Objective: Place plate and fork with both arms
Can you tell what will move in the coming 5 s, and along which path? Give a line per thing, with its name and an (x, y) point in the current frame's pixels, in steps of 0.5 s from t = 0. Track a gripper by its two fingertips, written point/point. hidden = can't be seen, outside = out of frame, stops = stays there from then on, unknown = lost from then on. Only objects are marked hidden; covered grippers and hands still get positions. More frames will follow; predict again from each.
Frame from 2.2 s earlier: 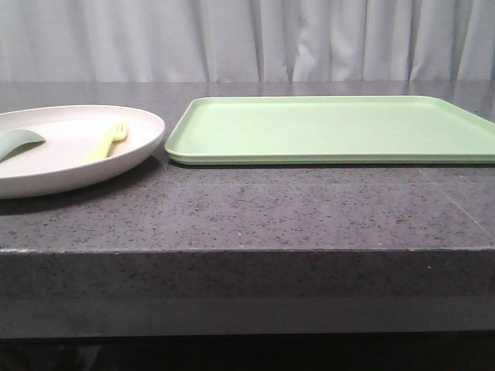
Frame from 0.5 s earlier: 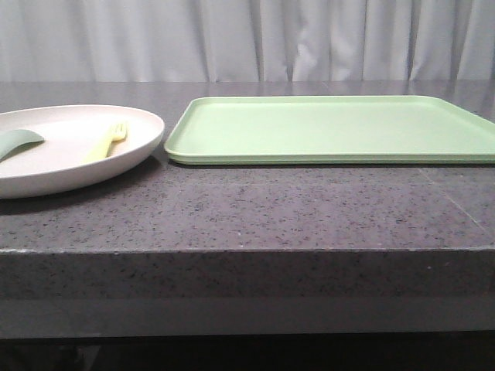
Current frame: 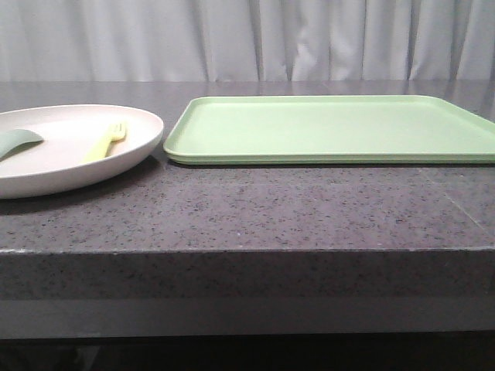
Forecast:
pale pink plate: (60, 150) (60, 150) (60, 150) (60, 150) (60, 150) (60, 150) (53, 150) (43, 150) (76, 124) (133, 83) (213, 59)
yellow fork: (106, 143) (106, 143) (106, 143) (106, 143) (106, 143) (106, 143) (99, 143) (90, 143) (125, 118) (186, 79) (266, 56)
gray-green spoon: (12, 145) (12, 145) (12, 145) (12, 145) (12, 145) (12, 145) (8, 144) (2, 143) (39, 118) (98, 80) (178, 58)
robot's left gripper: outside outside outside outside outside outside outside outside outside outside (125, 47)/(126, 46)

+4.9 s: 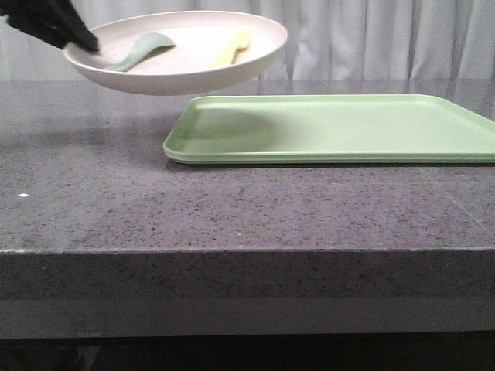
pale pink plate: (176, 53) (328, 80) (336, 110) (337, 118) stops
yellow fork: (232, 49) (370, 78) (375, 111) (374, 118) stops
gray-green spoon: (143, 51) (284, 81) (294, 108) (295, 114) stops
robot's left gripper: (82, 43)/(83, 42) (232, 74)/(234, 73) (243, 99)/(245, 98) (234, 103)/(257, 92) (216, 54)/(230, 47) (162, 47)/(162, 47) (7, 47)/(7, 47) outside outside outside outside
robot's right gripper: outside outside outside outside outside outside outside outside outside (361, 52)/(411, 62) (347, 104)/(393, 112)

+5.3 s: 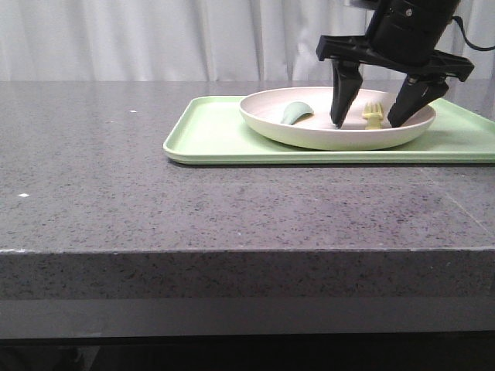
yellow fork: (374, 118) (369, 114) (392, 73) (456, 101) (460, 120) (461, 128) stops
robot's right gripper: (346, 110)/(391, 118) (365, 113)/(373, 115) (389, 70)/(396, 71) (448, 105)/(456, 105) (454, 115)/(467, 116) (458, 62)/(488, 63) outside outside outside outside outside

